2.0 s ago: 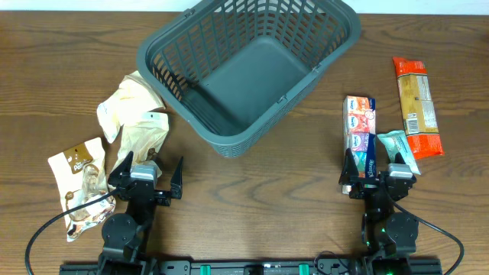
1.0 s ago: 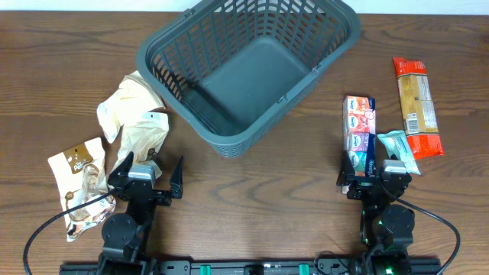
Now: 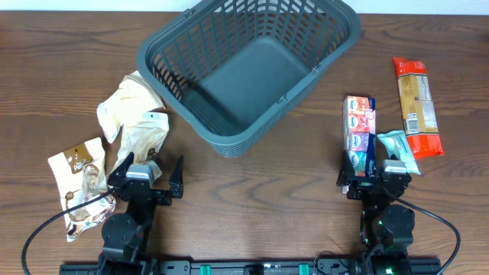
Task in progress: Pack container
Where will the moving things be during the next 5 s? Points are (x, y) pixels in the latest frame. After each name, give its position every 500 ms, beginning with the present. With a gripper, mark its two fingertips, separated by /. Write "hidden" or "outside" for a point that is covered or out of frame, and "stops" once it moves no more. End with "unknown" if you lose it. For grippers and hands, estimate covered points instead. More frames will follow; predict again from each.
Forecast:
grey plastic basket: (249, 69) (249, 69) (249, 68) (258, 62) stops
robot's left gripper: (134, 154)/(175, 158) (134, 159)/(174, 160) (131, 114)/(175, 114) (130, 105)/(175, 107) (148, 109)/(149, 109) (170, 110)/(170, 110) (174, 106)/(175, 106) (198, 111)/(199, 111) (223, 127)/(224, 127) (245, 162)/(246, 161) (255, 166)/(256, 166)
robot's right gripper: (347, 153)/(387, 156) (341, 153)/(378, 157) (352, 126)/(393, 127) (360, 100)/(404, 96) (388, 86)/(388, 86) (391, 45)/(391, 45) (384, 32)/(384, 32) (367, 38)/(367, 38) (359, 46)/(359, 46) (358, 46)/(358, 46) (362, 40)/(362, 40)

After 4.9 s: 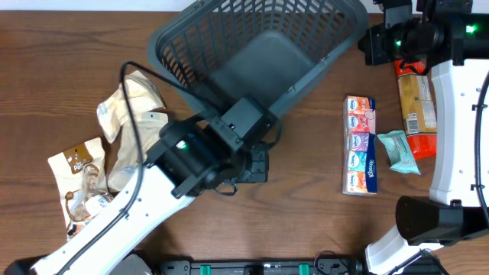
grey plastic basket: (258, 62) (258, 62) (258, 62) (260, 59) (263, 57) (266, 55) (270, 54) (274, 53) (278, 53) (281, 53) (283, 53)
robot's left gripper: (254, 167)/(254, 167) (262, 158)/(263, 158) (263, 151)/(264, 151) (254, 141)/(255, 141) (239, 132)/(240, 131) (227, 128)/(228, 128) (217, 123)/(218, 123) (208, 119)/(208, 118) (205, 117)/(205, 116) (198, 114)/(198, 114) (197, 113)/(198, 113)
robot's right gripper: (361, 43)/(361, 43) (354, 25)/(354, 25) (335, 34)/(335, 34) (336, 36)/(336, 36) (339, 44)/(339, 44) (335, 53)/(335, 53) (325, 57)/(325, 57) (327, 67)/(327, 67) (328, 72)/(328, 72) (323, 75)/(323, 75) (322, 77)/(322, 77)

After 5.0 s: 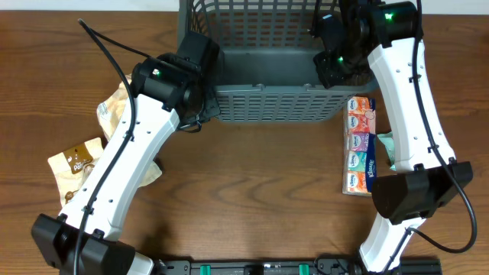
robot's left gripper: (197, 113)/(198, 113) (196, 113)/(197, 113) (192, 111)/(193, 111) (191, 111)/(191, 111) (185, 108)/(186, 108) (156, 97)/(173, 94) (122, 88)/(152, 84) stops
robot's right gripper: (322, 77)/(322, 77) (323, 78)/(323, 78) (323, 78)/(323, 78) (326, 61)/(330, 60) (331, 39)/(336, 37) (353, 12)/(375, 6) (443, 20)/(465, 26) (421, 42)/(425, 43) (408, 41)/(412, 42) (396, 35)/(400, 36) (381, 33)/(385, 33)

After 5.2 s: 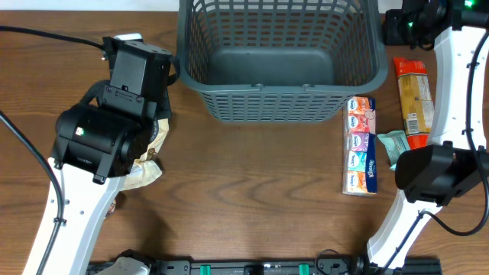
grey plastic basket: (283, 53) (272, 53) (267, 53) (264, 53) (261, 53) stops
orange spaghetti packet: (417, 107) (417, 107) (417, 107) (417, 107) (417, 107) (417, 107) (417, 107) (417, 106) (415, 101) (390, 81) (320, 51)
small teal packet: (399, 152) (399, 152) (399, 152) (399, 152) (399, 152) (399, 152) (399, 152) (398, 152) (393, 152) (385, 151) (385, 151)
robot's left gripper: (120, 89)/(149, 85) (120, 89)/(149, 85) (120, 89)/(149, 85) (110, 94)/(145, 88) (81, 128)/(118, 108) (75, 146)/(110, 118) (79, 149)/(115, 123) (79, 142)/(114, 115) (79, 140)/(114, 113) (79, 141)/(114, 114) (78, 142)/(115, 117)
robot's right gripper: (380, 33)/(384, 33) (371, 32)/(374, 32) (364, 32)/(367, 31) (367, 36)/(385, 35) (416, 63)/(438, 70) (408, 99)/(442, 108) (422, 101)/(456, 107) (402, 117)/(432, 122) (414, 112)/(416, 113) (433, 57)/(436, 57) (347, 23)/(349, 20)

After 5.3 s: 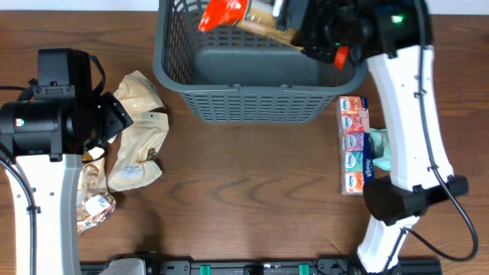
orange spaghetti packet: (273, 31) (259, 77) stops
multicolour tissue multipack: (356, 145) (356, 145) (356, 145) (356, 145) (356, 145) (356, 145) (356, 145) (356, 145) (356, 145) (362, 145) (368, 127)
robot's right gripper: (294, 37)/(295, 34) (275, 64)/(281, 37) (312, 25)/outside (419, 58)/(471, 61) (376, 118)/(417, 124) (361, 149)/(400, 153) (349, 150)/(383, 150) (343, 142)/(376, 139) (340, 142)/(371, 140) (350, 140)/(372, 140) (359, 133)/(370, 134)

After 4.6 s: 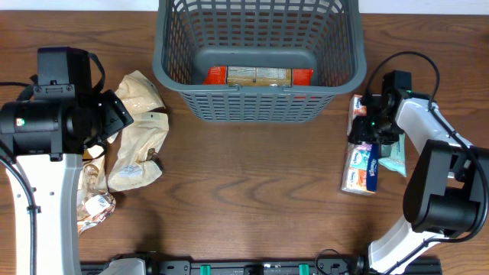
multicolour tissue multipack: (363, 144) (370, 122) (388, 60) (365, 50) (313, 75) (261, 100) (251, 105) stops
robot's right gripper: (354, 140)/(368, 140) (365, 115)/(375, 116) (418, 9)/(433, 8) (297, 23)/(303, 8) (259, 60)/(260, 49) (256, 83)/(262, 47) (404, 43)/(461, 19) (405, 112)/(453, 119) (387, 154)/(431, 161) (376, 150)/(412, 149) (372, 152)/(402, 150)

